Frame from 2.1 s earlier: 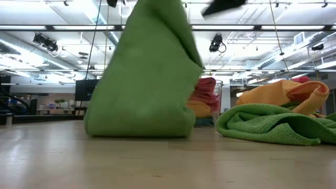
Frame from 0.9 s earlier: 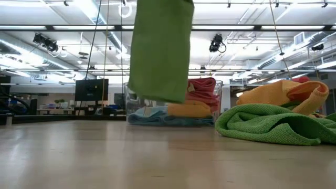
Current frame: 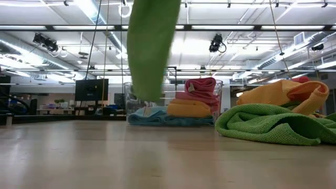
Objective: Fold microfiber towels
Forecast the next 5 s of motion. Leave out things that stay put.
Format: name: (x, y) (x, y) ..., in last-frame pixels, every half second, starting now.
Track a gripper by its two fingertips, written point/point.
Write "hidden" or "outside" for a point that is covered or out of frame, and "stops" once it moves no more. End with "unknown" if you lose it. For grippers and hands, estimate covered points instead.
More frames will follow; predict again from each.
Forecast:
green microfiber towel: (152, 42) (163, 58) (166, 58) (169, 57) (172, 57) (171, 62) (169, 70) (166, 77) (167, 89) (165, 94) (165, 96)
robot's left gripper: outside outside outside outside outside outside outside (174, 3)/(174, 3) (171, 32)/(171, 32) (171, 47)/(171, 46) (175, 43)/(176, 42)
robot's right gripper: outside outside outside outside outside outside (186, 4)/(189, 4) (200, 19)/(197, 20) (217, 53)/(212, 54) (191, 52)/(192, 53) (173, 53)/(182, 53)

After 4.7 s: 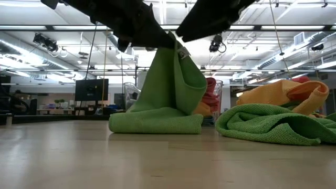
green microfiber towel: (165, 96) (166, 96) (168, 93) (168, 89) (172, 77) (178, 63) (177, 60) (172, 57) (161, 57) (149, 57) (136, 57)
robot's left gripper: (172, 47)/(173, 46) (177, 41)/(177, 41) (177, 39)/(178, 39) (177, 40)/(177, 39) outside outside outside outside outside outside outside
robot's right gripper: (177, 38)/(183, 43) (171, 63)/(181, 62) (194, 85)/(199, 80) (202, 86)/(203, 84) (207, 24)/(207, 25) outside outside outside outside outside outside

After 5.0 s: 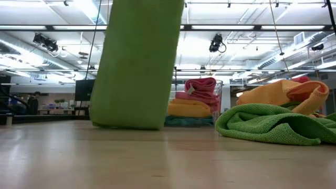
green microfiber towel: (136, 57) (144, 66) (170, 65) (181, 67) (171, 84) (161, 102) (155, 114) (151, 119) (151, 125) (153, 129) (153, 129)
robot's left gripper: outside outside outside outside outside (106, 44)/(106, 44) (92, 74)/(92, 74) (86, 99)/(86, 99) (79, 106)/(80, 107) (89, 92)/(86, 96) (91, 104)/(61, 113)
robot's right gripper: outside outside outside outside (228, 20)/(227, 21) (186, 51)/(185, 51) (165, 81)/(164, 81) (156, 96)/(155, 96) (155, 97)/(153, 96) (158, 90)/(152, 86) (170, 66)/(156, 68)

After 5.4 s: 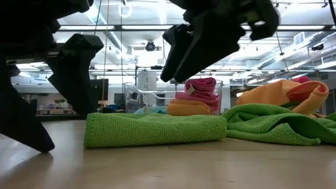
green microfiber towel: (153, 129) (153, 129) (153, 129) (152, 130) (151, 129) (148, 129) (142, 132) (136, 134) stops
robot's left gripper: (96, 120)/(53, 149) (107, 112)/(78, 135) (107, 122)/(78, 145) (106, 132)/(84, 147) (95, 143)/(94, 144) (94, 125)/(94, 125) (79, 117)/(59, 119) (137, 78)/(116, 51) (164, 97)/(164, 96) (144, 137)/(136, 160) (120, 143)/(111, 157)
robot's right gripper: (177, 79)/(164, 79) (175, 77)/(162, 77) (174, 70)/(161, 72) (178, 66)/(164, 68) (178, 50)/(160, 56) (185, 68)/(163, 67) (211, 124)/(183, 108) (202, 125)/(180, 111) (205, 99)/(186, 89) (222, 96)/(196, 87) (226, 102)/(196, 88)

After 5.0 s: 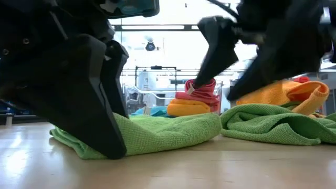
green microfiber towel: (135, 134) (132, 129) (118, 113) (119, 109) (119, 109) (121, 108) (123, 106) (125, 104) (126, 100) (123, 96) (120, 93)
robot's left gripper: (120, 143)/(111, 157) (107, 147)/(105, 150) (106, 88)/(105, 89) (109, 85)/(110, 85) (108, 85)/(108, 85) (97, 95)/(95, 94) (67, 48)/(48, 40) (82, 104)/(73, 111) (86, 141)/(78, 149) (86, 141)/(79, 147) (72, 107)/(68, 109)
robot's right gripper: (226, 102)/(196, 88) (219, 92)/(184, 75) (207, 87)/(171, 68) (183, 120)/(157, 93) (188, 137)/(172, 113) (187, 129)/(183, 124) (212, 109)/(205, 106) (228, 97)/(219, 95) (236, 91)/(227, 90) (204, 63)/(197, 63) (196, 77)/(190, 77)

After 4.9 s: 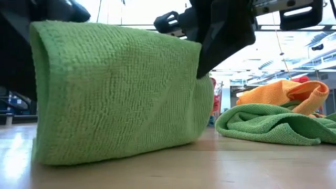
green microfiber towel: (120, 93) (119, 94) (113, 96) (109, 112) (109, 114) (109, 116) (109, 117) (109, 117) (110, 119) (110, 122) (111, 123)
robot's left gripper: (77, 105)/(72, 108) (68, 147)/(65, 150) (66, 141)/(62, 144) (64, 141)/(61, 144) (66, 140)/(60, 145) (64, 140)/(60, 144) (66, 140)/(63, 144) (63, 141)/(59, 144) (67, 141)/(64, 144) (67, 141)/(64, 143) (60, 118)/(52, 122)
robot's right gripper: (196, 74)/(190, 74) (196, 77)/(190, 77) (179, 80)/(174, 81) (169, 101)/(165, 101) (166, 100)/(162, 100) (177, 109)/(164, 109) (179, 80)/(164, 84) (198, 78)/(179, 82) (152, 26)/(134, 39) (148, 111)/(137, 108) (151, 122)/(142, 119)

